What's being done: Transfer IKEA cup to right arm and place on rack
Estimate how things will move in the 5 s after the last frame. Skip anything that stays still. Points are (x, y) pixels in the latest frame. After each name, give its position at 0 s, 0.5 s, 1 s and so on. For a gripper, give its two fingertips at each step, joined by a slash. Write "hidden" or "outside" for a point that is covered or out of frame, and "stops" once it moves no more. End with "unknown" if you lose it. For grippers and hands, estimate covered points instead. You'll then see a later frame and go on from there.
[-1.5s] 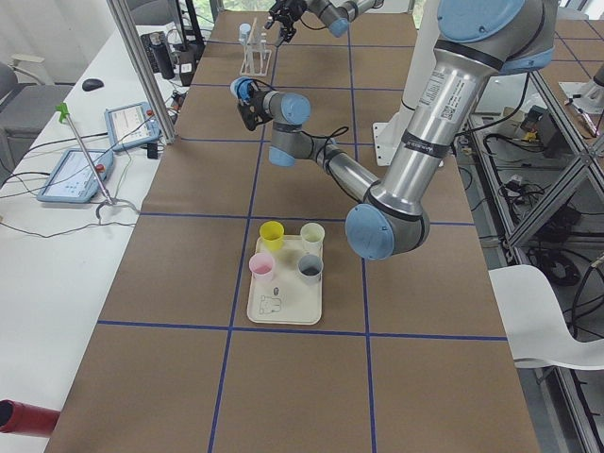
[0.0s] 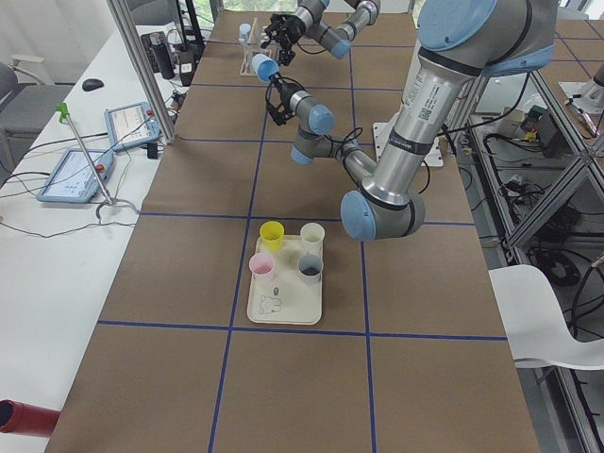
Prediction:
light blue cup: (264, 67) (266, 66) (269, 65) (271, 64) (272, 63) (270, 60) (268, 57) (265, 54) (260, 38) (255, 23) (261, 18)
robot's left gripper: (271, 78)/(271, 77) (272, 77)/(272, 77) (275, 76)/(275, 75) (278, 75)/(277, 74) (278, 72)/(278, 71) (279, 72)/(279, 72) (284, 77)/(277, 65) (286, 82)/(276, 64) (281, 85)/(272, 65) (278, 92)/(272, 69) (278, 96)/(274, 71)
robot's right gripper: (263, 50)/(274, 69) (263, 50)/(273, 70) (262, 51)/(273, 70) (262, 52)/(272, 70) (261, 51)/(272, 70) (261, 54)/(270, 69) (261, 54)/(268, 68) (254, 46)/(261, 60) (243, 30)/(248, 41) (247, 16)/(251, 20) (258, 5)/(262, 3)

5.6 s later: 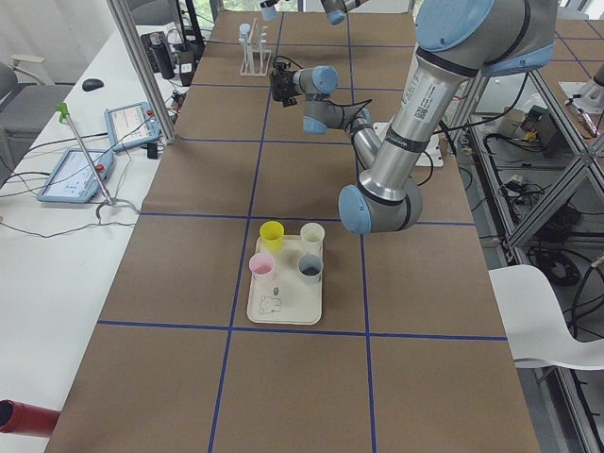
light blue cup: (268, 11) (267, 14) (266, 17) (266, 21) (265, 25) (265, 29) (265, 33) stops
robot's left gripper: (278, 98)/(274, 73) (278, 99)/(274, 75) (278, 99)/(274, 75) (278, 99)/(274, 75) (278, 99)/(274, 75) (278, 99)/(274, 75) (277, 100)/(273, 76) (261, 111)/(259, 86) (249, 164)/(252, 140) (245, 209)/(253, 185) (241, 247)/(250, 222)
robot's right gripper: (261, 6)/(265, 1) (259, 8)/(263, 3) (258, 12)/(262, 7) (257, 16)/(261, 10) (257, 19)/(261, 14) (257, 20)/(262, 13) (256, 19)/(261, 11) (258, 16)/(262, 12) (260, 13)/(266, 17) (261, 28)/(268, 37) (266, 48)/(271, 57)

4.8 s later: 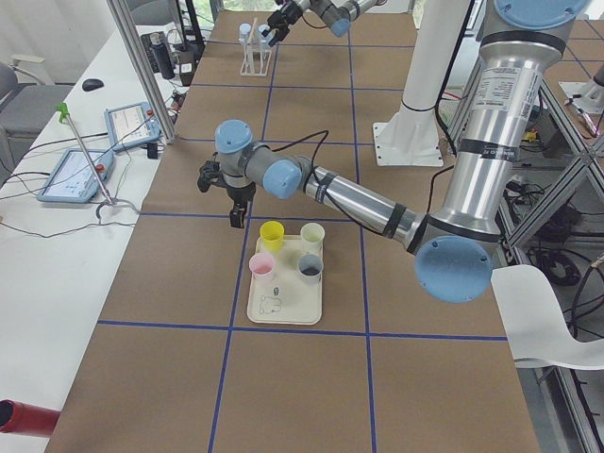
pink cup: (262, 267) (262, 267) (262, 267) (262, 267) (262, 267) (262, 267) (260, 264) (240, 236) (220, 209) (219, 176) (231, 139)
robot's left gripper: (241, 231)/(249, 206) (240, 263)/(249, 238) (242, 282)/(252, 256) (246, 287)/(255, 261) (251, 288)/(260, 263) (255, 287)/(261, 268) (259, 273)/(259, 272) (245, 258)/(245, 258) (217, 219)/(217, 218) (218, 179)/(218, 178) (241, 140)/(241, 140)
robot's right gripper: (264, 40)/(270, 49) (265, 50)/(272, 60) stops

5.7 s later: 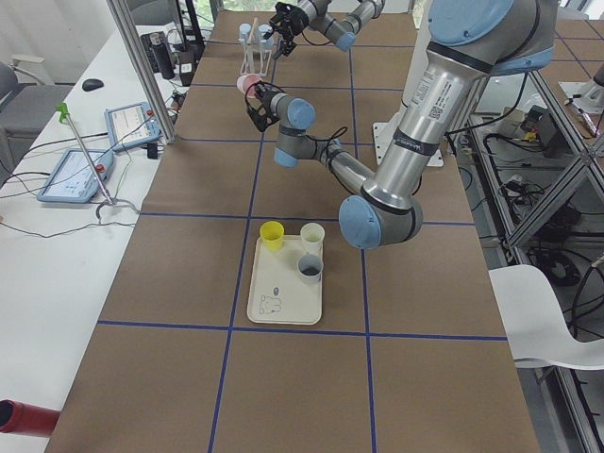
pink cup: (249, 85) (253, 79) (257, 74) (260, 70) (264, 68) (266, 66) (267, 65) (268, 64) (269, 64) (266, 60) (255, 50)
robot's left gripper: (257, 95)/(257, 94) (252, 91)/(252, 90) (262, 83)/(262, 82) (269, 76)/(269, 76) (273, 74)/(273, 73) (275, 73)/(275, 73) (276, 72)/(276, 72) (278, 72)/(278, 72) (279, 72)/(279, 71) (287, 77)/(275, 64) (287, 81)/(275, 65)
robot's right gripper: (266, 40)/(274, 58) (264, 48)/(272, 67) (260, 50)/(269, 69) (259, 53)/(268, 72) (259, 55)/(268, 73) (259, 55)/(268, 73) (259, 54)/(268, 73) (259, 54)/(268, 73) (258, 57)/(266, 72) (257, 56)/(264, 70) (248, 45)/(253, 59)

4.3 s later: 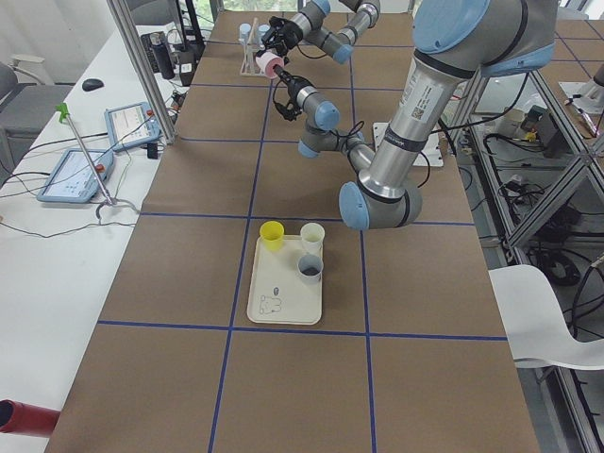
pink cup: (270, 63) (258, 53) (247, 43) (235, 33) (236, 26) (238, 18) (240, 16) (240, 21) (240, 25) stops
robot's left gripper: (284, 75)/(275, 66) (288, 79)/(275, 64) (282, 88)/(274, 68) (275, 101)/(271, 78) (272, 105)/(269, 81) stops
robot's right gripper: (258, 58)/(265, 71) (253, 49)/(259, 63) (236, 37)/(241, 47) (226, 26)/(232, 28) (237, 19)/(243, 15) (239, 8)/(245, 2) (228, 12)/(235, 5) (228, 19)/(235, 12) (230, 27)/(236, 20) stops

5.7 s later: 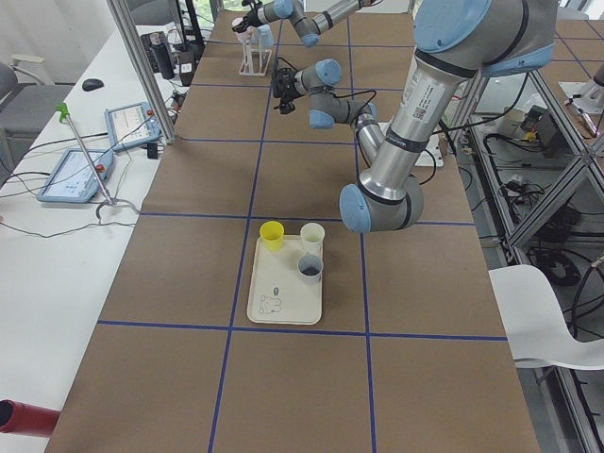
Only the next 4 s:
robot's left gripper: (275, 108)/(273, 84) (275, 108)/(273, 84) (275, 108)/(273, 84) (275, 107)/(273, 84) (274, 107)/(272, 83) (269, 113)/(267, 89) (266, 134)/(266, 112) (273, 191)/(277, 168) (286, 237)/(294, 214)
robot's right gripper: (234, 30)/(240, 23) (235, 30)/(241, 23) (236, 31)/(243, 21) (235, 30)/(242, 19) (237, 19)/(243, 9) (253, 12)/(257, 4) (266, 14)/(270, 11) (272, 14)/(278, 17) (272, 21)/(279, 28)

